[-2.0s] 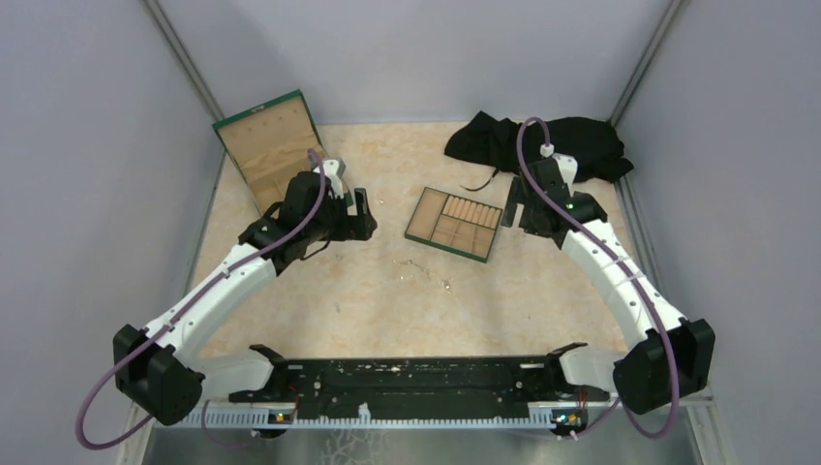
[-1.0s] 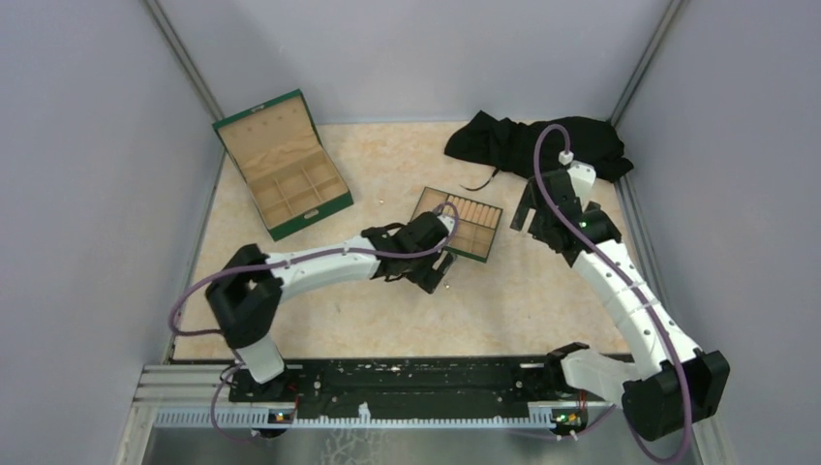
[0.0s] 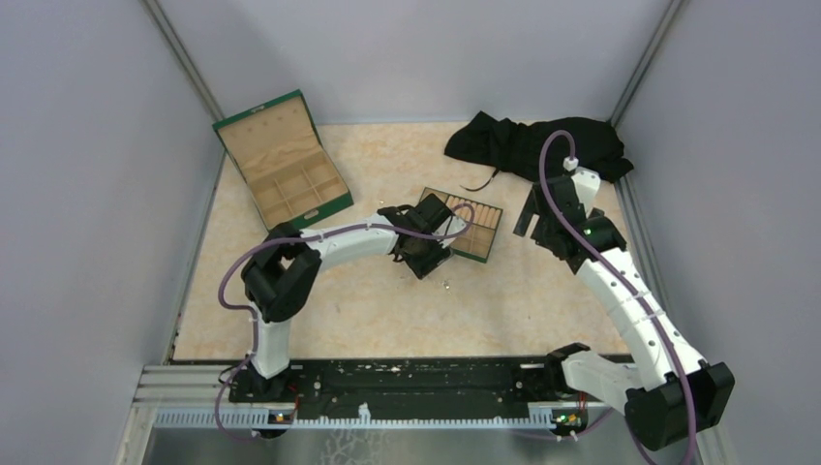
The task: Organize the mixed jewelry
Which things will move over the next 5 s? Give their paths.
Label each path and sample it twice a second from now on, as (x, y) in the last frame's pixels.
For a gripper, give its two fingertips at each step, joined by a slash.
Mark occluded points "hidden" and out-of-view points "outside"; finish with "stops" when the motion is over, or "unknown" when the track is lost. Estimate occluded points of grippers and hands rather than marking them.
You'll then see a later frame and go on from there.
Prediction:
thin chain necklace: (425, 274) (425, 274) (422, 268) (419, 258) (430, 233) (428, 218) (429, 203) (428, 211) (426, 223) stops
robot's left gripper: (414, 257)/(426, 274) (417, 263)/(423, 271) (414, 270)/(414, 270) (424, 235)/(424, 235) (429, 191)/(429, 191) (431, 173)/(431, 173) (426, 162)/(426, 162) (427, 177)/(427, 177) (417, 204)/(439, 212) (399, 202)/(430, 212) (381, 218)/(414, 226)
robot's right gripper: (528, 226)/(567, 240) (527, 228)/(565, 243) (526, 228)/(564, 243) (525, 228)/(563, 242) (525, 229)/(563, 244) (526, 231)/(563, 246) (526, 232)/(563, 246) (524, 231)/(561, 245) (536, 233)/(555, 241) (524, 238)/(537, 243) (518, 233)/(529, 237)

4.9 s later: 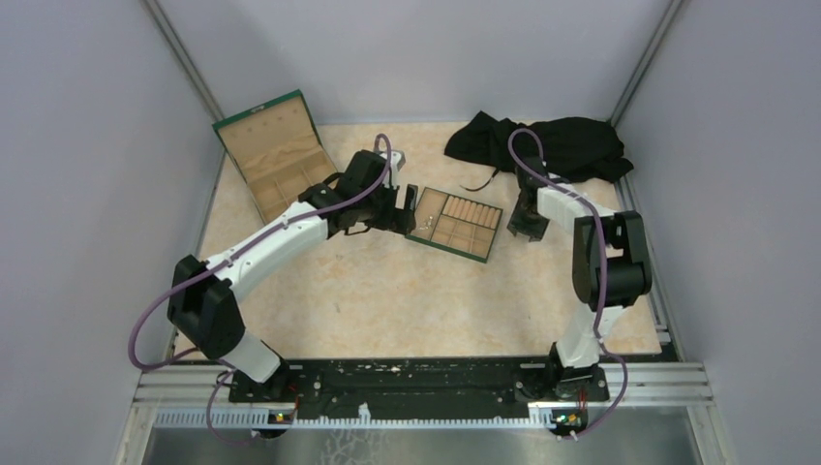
small silver earring: (523, 235) (523, 235) (523, 235) (525, 233) hidden hidden (452, 225) stops
robot's left gripper: (382, 217)/(415, 225) (379, 218)/(413, 226) (380, 219)/(413, 226) (381, 219)/(414, 226) (365, 217)/(399, 221) (340, 229)/(375, 227) (334, 244)/(369, 241) (326, 266)/(354, 263) (327, 268)/(345, 263) (335, 261)/(348, 258) (337, 257)/(344, 255)
robot's right gripper: (518, 234)/(529, 238) (515, 225)/(525, 229) (515, 232)/(521, 234) (521, 234)/(521, 234) (494, 220)/(494, 220) (454, 220)/(454, 220) (443, 219)/(449, 220) (452, 207)/(461, 208) (469, 219)/(478, 220) stops

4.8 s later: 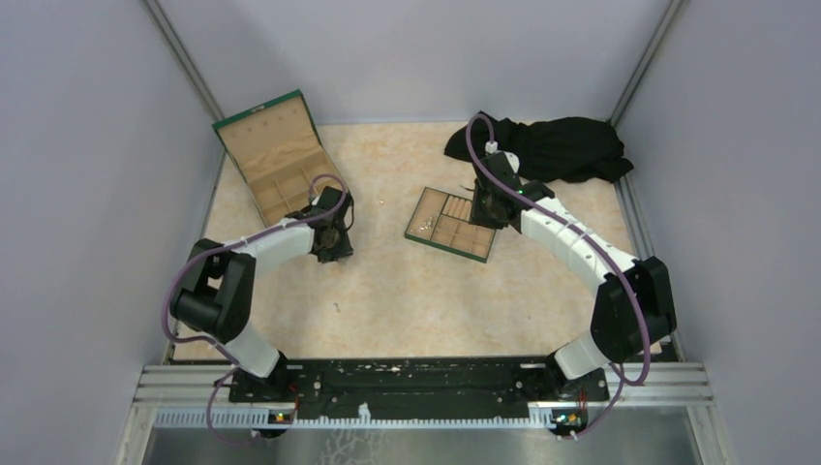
robot's left gripper: (336, 258)/(346, 255) (339, 256)/(340, 256) (338, 257)/(338, 257) (347, 249)/(347, 249) (418, 232)/(418, 232) (448, 234)/(448, 234) (457, 239)/(457, 239) (457, 235)/(462, 237) (406, 196)/(416, 196) (382, 197)/(395, 198) (379, 199)/(390, 200)
robot's right gripper: (474, 219)/(482, 221) (476, 219)/(482, 220) (476, 220)/(482, 221) (484, 218)/(490, 220) (539, 214)/(544, 216) (540, 222)/(546, 224) (540, 223)/(546, 225) (536, 224)/(543, 226) stops

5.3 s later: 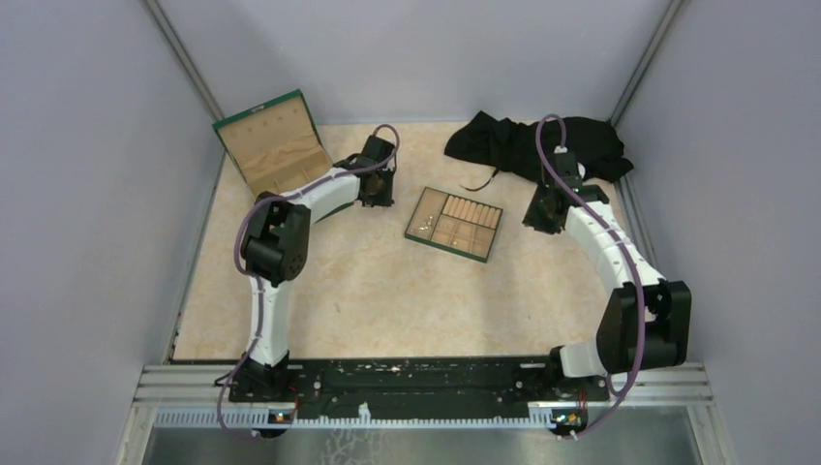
robot's left gripper: (383, 204)/(388, 204) (377, 198)/(389, 198) (378, 205)/(388, 206) (381, 205)/(381, 205) (382, 199)/(382, 199) (439, 214)/(439, 214) (461, 244)/(462, 244) (457, 239)/(465, 243) (372, 267)/(386, 269) (329, 309)/(346, 306) (332, 314)/(340, 312)

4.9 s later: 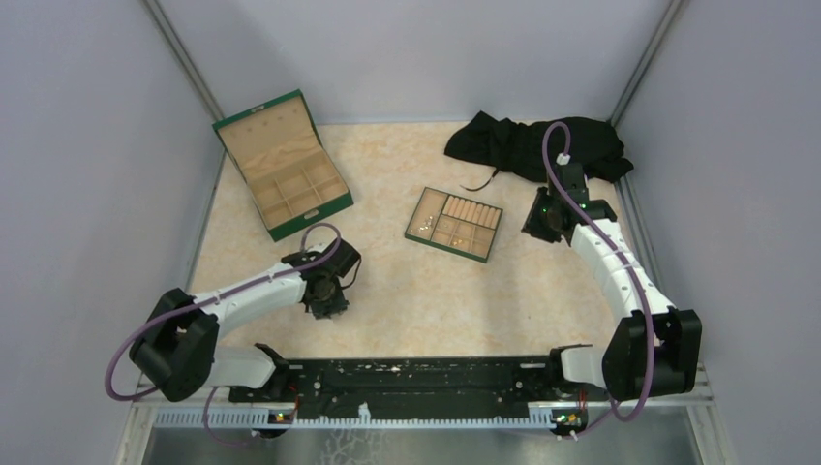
robot's left gripper: (331, 315)/(340, 312) (344, 306)/(344, 306) (353, 296)/(353, 296) (383, 250)/(383, 250) (393, 236)/(400, 236) (365, 270)/(379, 274) (372, 273)/(379, 275) (375, 274)/(375, 274) (397, 244)/(397, 244) (441, 221)/(441, 221) (450, 218)/(450, 218)

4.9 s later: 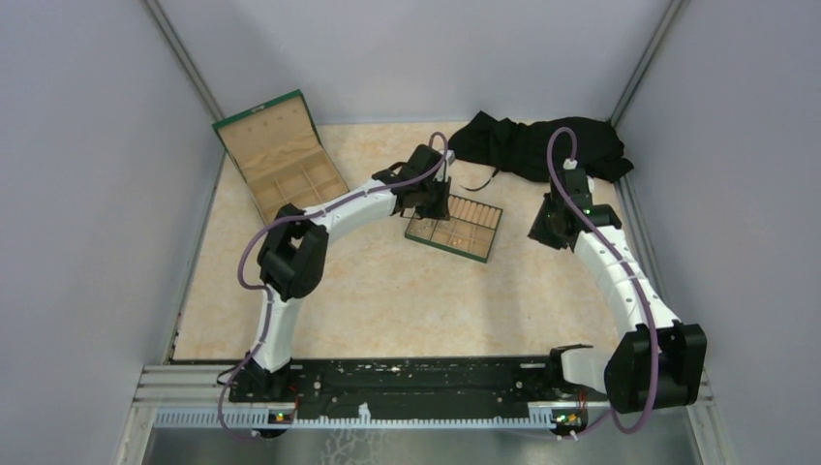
green hinged jewelry box: (285, 166) (285, 166) (285, 166) (285, 166) (285, 166) (285, 166) (285, 166) (285, 166) (324, 175) (388, 202) (413, 216)
green compartment tray: (453, 224) (453, 224) (453, 224) (453, 224) (453, 224) (453, 224) (458, 227) (465, 228) (472, 217) (470, 223) (452, 238)
thin chain necklace: (426, 225) (426, 225) (426, 225) (426, 225) (426, 225) (426, 225) (431, 229) (437, 230) (442, 219) (437, 226) (418, 245)
small silver earring: (452, 225) (452, 225) (452, 225) (452, 225) (452, 225) (452, 225) (456, 228) (461, 229) (468, 219) (466, 227) (446, 242)
small gold earring: (454, 241) (454, 241) (454, 241) (454, 241) (454, 241) (454, 241) (460, 245) (468, 246) (476, 238) (476, 247) (459, 261)
small gold earring: (459, 241) (459, 241) (459, 241) (459, 241) (459, 241) (459, 241) (465, 245) (473, 246) (482, 238) (482, 247) (465, 261)
small silver earring: hidden (448, 226) (448, 226) (448, 226) (448, 226) (448, 226) (453, 230) (459, 230) (464, 219) (461, 227) (441, 242)
robot's left gripper: (449, 218)/(449, 218) (445, 218)/(452, 219) (364, 167)/(378, 167) (268, 215)/(284, 209) (260, 218)/(276, 211) (248, 230)/(264, 221) (254, 232)/(271, 221) (268, 228)/(273, 224) (293, 234)/(293, 234) (361, 261)/(361, 261) (356, 264)/(371, 262)
robot's right gripper: (534, 236)/(540, 238) (533, 236)/(540, 239) (526, 233)/(533, 236) (503, 226)/(516, 230) (492, 231)/(505, 234) (485, 237)/(495, 240) (495, 242)/(495, 242) (508, 239)/(508, 239) (520, 232)/(520, 232) (524, 232)/(524, 232) (501, 254)/(501, 254)

